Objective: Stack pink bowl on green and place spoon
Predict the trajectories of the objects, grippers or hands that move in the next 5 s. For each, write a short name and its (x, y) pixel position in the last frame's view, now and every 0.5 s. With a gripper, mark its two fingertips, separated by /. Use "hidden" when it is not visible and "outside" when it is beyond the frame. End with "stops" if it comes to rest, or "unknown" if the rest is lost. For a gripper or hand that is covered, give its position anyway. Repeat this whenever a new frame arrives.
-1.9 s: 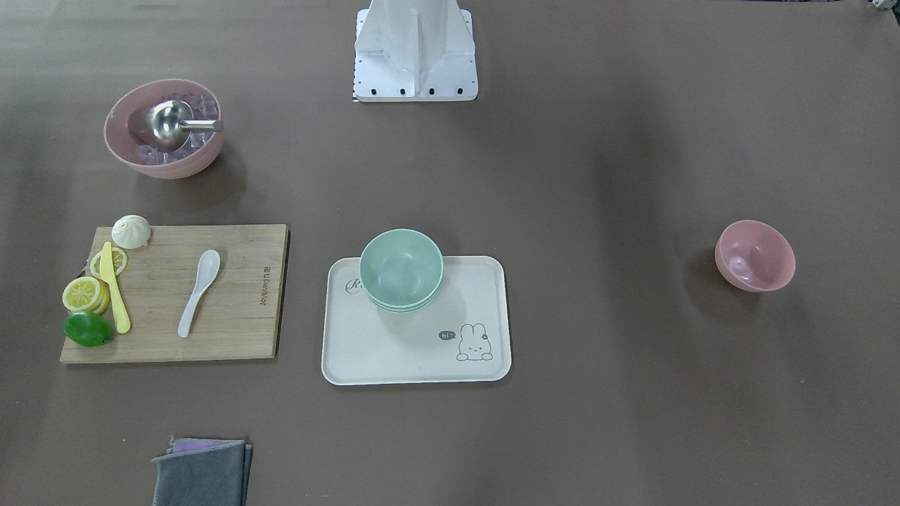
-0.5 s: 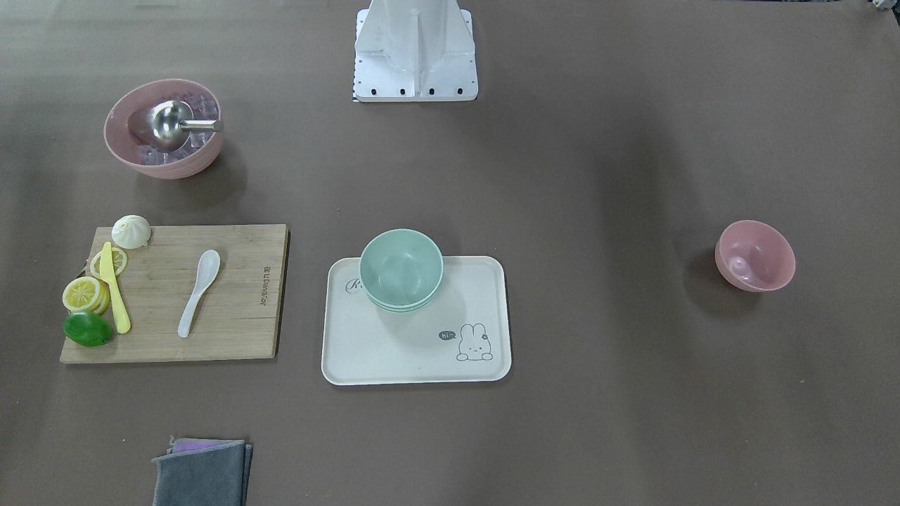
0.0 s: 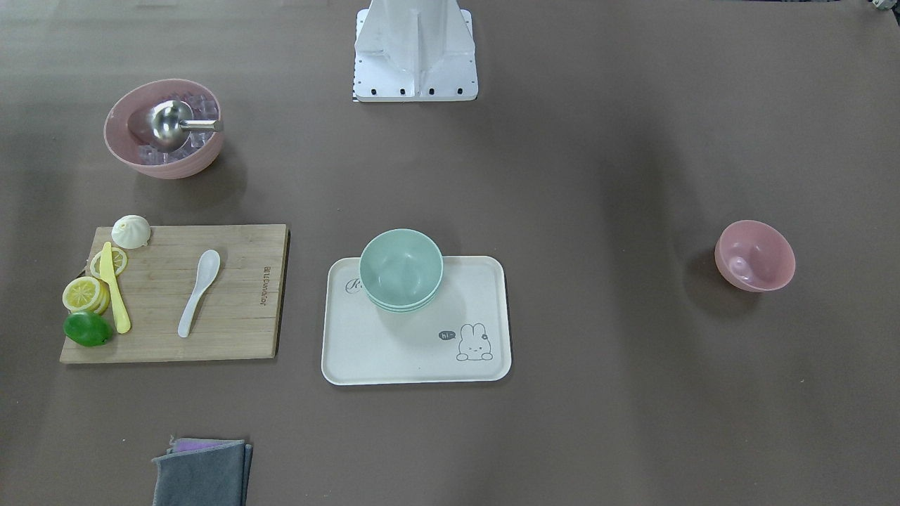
small pink bowl: (755, 256) (755, 256) (755, 256) (755, 256) (754, 255) (753, 255) (730, 269) (672, 283) (542, 256) (417, 231) (396, 245)
robot's left gripper: outside outside/(896, 233) (879, 255)/(831, 247) (829, 262)/(787, 255) (802, 262)/(778, 258) (790, 261)/(781, 259) (779, 271)/(777, 270) (702, 285)/(700, 285) (561, 240)/(559, 241) (460, 221)/(458, 221) (435, 232)/(433, 233)
robot's right gripper: outside outside (6, 243)/outside (16, 244)/outside stops

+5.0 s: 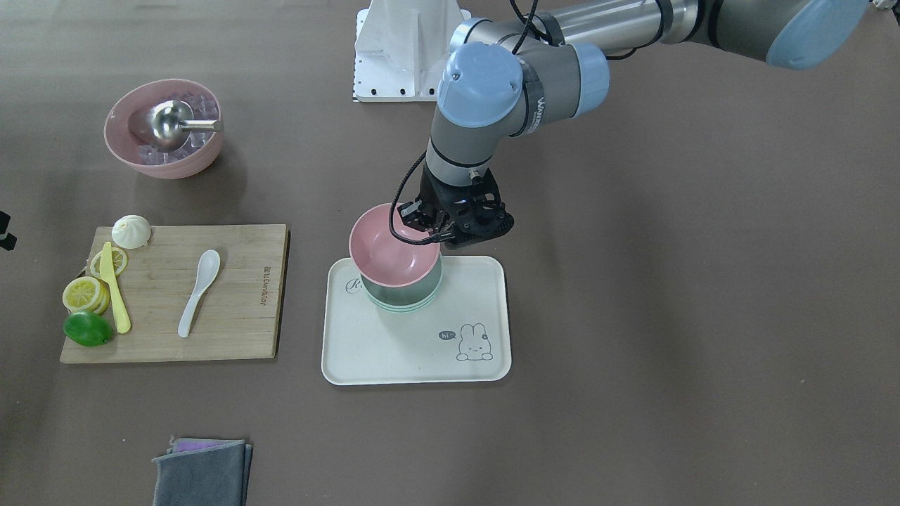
small pink bowl: (395, 246) (399, 252) (401, 258) (402, 264) stops
robot's left gripper: (435, 232)/(433, 233) (439, 238)/(437, 239) (440, 246)/(438, 246) (440, 250)/(439, 251) (440, 250)/(438, 250) (437, 251)/(436, 251) (442, 258)/(430, 261) (473, 237)/(426, 245) (620, 217)/(566, 217) (819, 227)/(759, 220) outside/(871, 212)
robot's right gripper: (15, 244)/outside (15, 245)/outside (15, 245)/outside (15, 245)/outside (15, 245)/outside (15, 245)/outside (16, 245)/outside (17, 247)/outside (56, 261)/outside (143, 276)/(90, 268) (191, 282)/(141, 271)

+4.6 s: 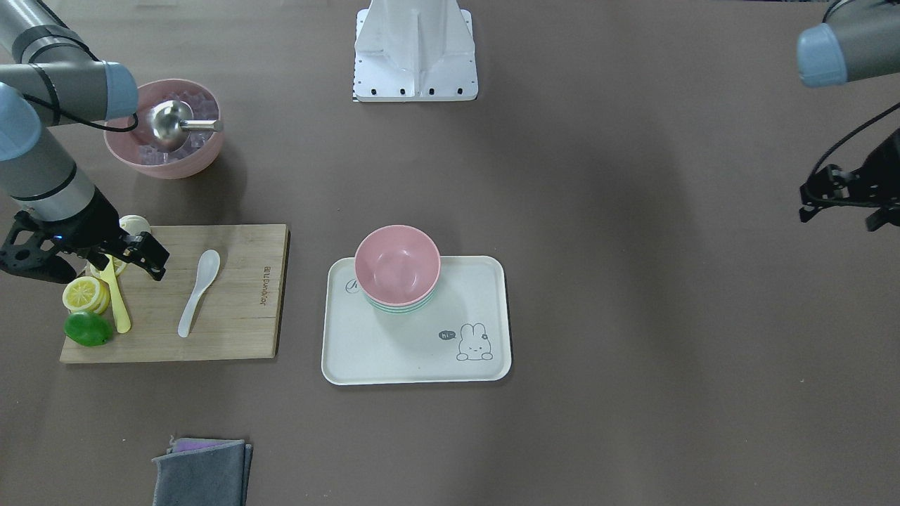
white spoon: (200, 290) (200, 290) (200, 290) (200, 290) (194, 290) (226, 291) (261, 292) (326, 295) (368, 294) (377, 291) (387, 288)
robot's left gripper: (861, 228)/(799, 219) outside/(875, 211) outside/(877, 210) outside/(877, 210) outside/(876, 211) outside/(876, 211) outside/(878, 211) outside outside stops
robot's right gripper: (159, 278)/(107, 268) (198, 284)/(148, 273) (212, 300)/(170, 291) (209, 304)/(180, 297) (197, 302)/(194, 301) (213, 306)/(209, 305) (259, 307)/(255, 306) (329, 308)/(325, 306) (383, 303)/(379, 302) (399, 291)/(395, 289) (402, 294)/(385, 288)

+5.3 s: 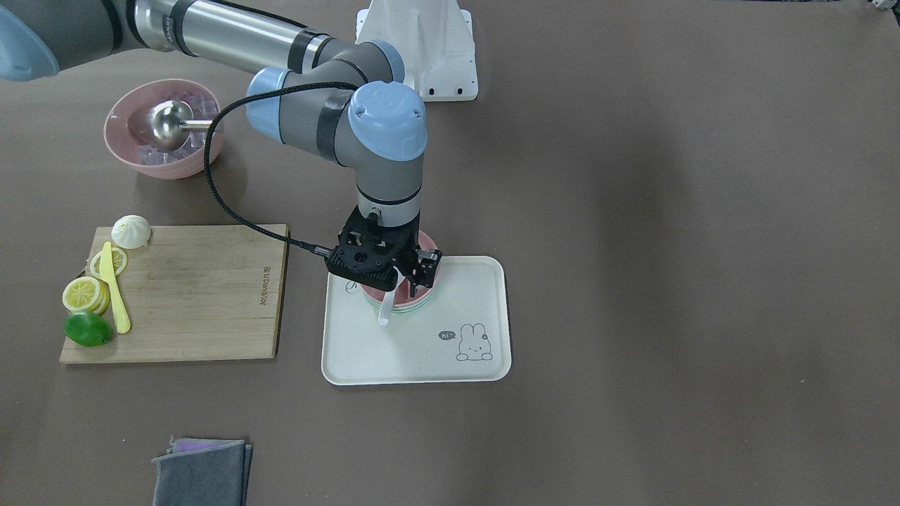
robot's right gripper: (410, 300)/(372, 286) (366, 324)/(308, 309) (201, 346)/(134, 341) outside outside outside outside outside outside stops

